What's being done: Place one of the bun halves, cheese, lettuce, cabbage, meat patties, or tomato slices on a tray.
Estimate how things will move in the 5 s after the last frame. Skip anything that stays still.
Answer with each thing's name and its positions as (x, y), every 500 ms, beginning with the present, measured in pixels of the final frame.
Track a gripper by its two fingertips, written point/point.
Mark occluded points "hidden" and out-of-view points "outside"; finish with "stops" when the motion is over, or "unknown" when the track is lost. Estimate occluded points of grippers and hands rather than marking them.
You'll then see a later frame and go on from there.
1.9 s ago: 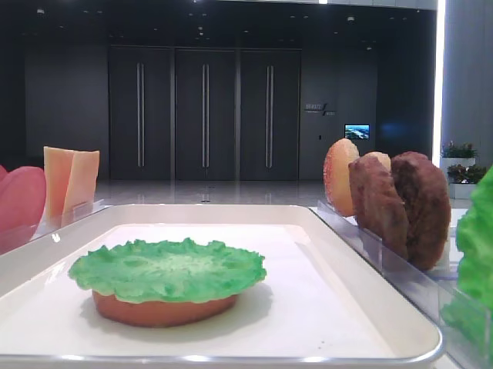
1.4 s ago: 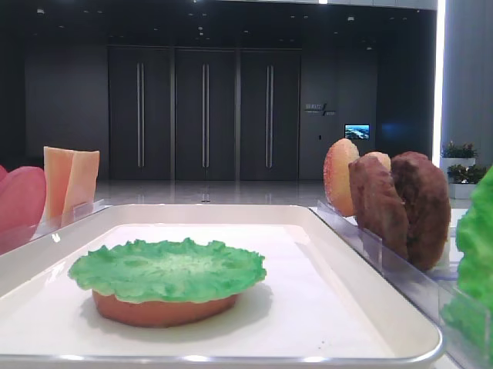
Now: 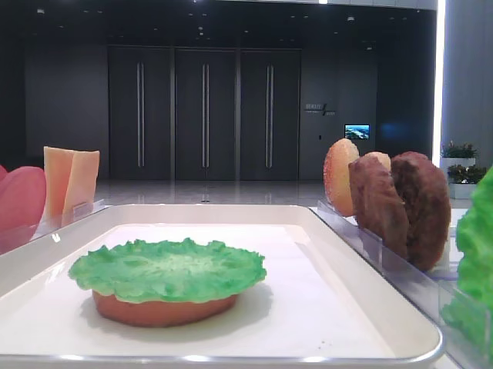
robot's left gripper: outside outside outside outside outside outside/(40, 121) outside/(52, 143) outside/(58, 177) (4, 203)/(61, 212) (6, 202)/(61, 212) (19, 204)/(46, 209)

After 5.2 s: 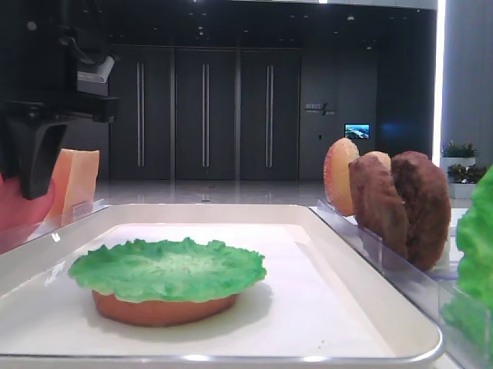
red tomato slice: (17, 209) (18, 202) (21, 195) (27, 187) (32, 179) (54, 165) (75, 150) (112, 155) (154, 167) (196, 178) (209, 198)
robot's left gripper: (23, 205)/(30, 206) (20, 205)/(27, 207) (35, 176)/(43, 177) (45, 165)/(53, 165) (34, 159)/(41, 160) (22, 92)/(30, 92) (62, 107)/(70, 106) (161, 124)/(169, 120) (187, 124)/(193, 116) (191, 141)/(197, 132) (200, 176)/(206, 167)

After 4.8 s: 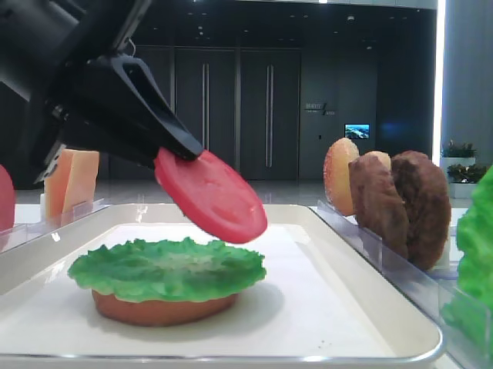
red tomato slice: (211, 194) (207, 203) (180, 210) (177, 193) (185, 186) (181, 202) (175, 213) (172, 217) (168, 220) (162, 225) (155, 232)
robot's left gripper: (199, 171)/(205, 163) (197, 180)/(203, 172) (177, 190)/(183, 182) (165, 164)/(170, 155) (178, 160)/(183, 152) (172, 180)/(176, 171) (163, 193)/(168, 185) (166, 192)/(171, 184) (165, 194)/(172, 182) (151, 214)/(180, 169) (128, 226)/(168, 176)

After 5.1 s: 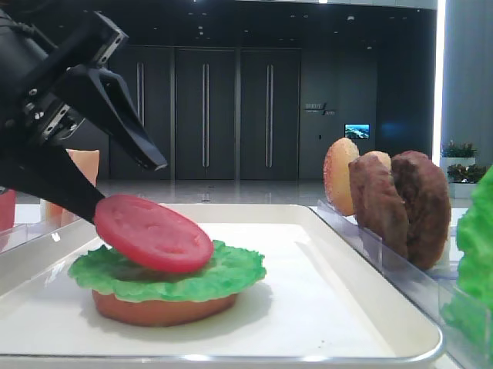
red tomato slice: (153, 234) (145, 249) (139, 258) stops
robot's left gripper: (124, 226)/(165, 176) (82, 229)/(133, 180) (76, 202)/(126, 158) (23, 133)/(64, 120) outside outside outside stops

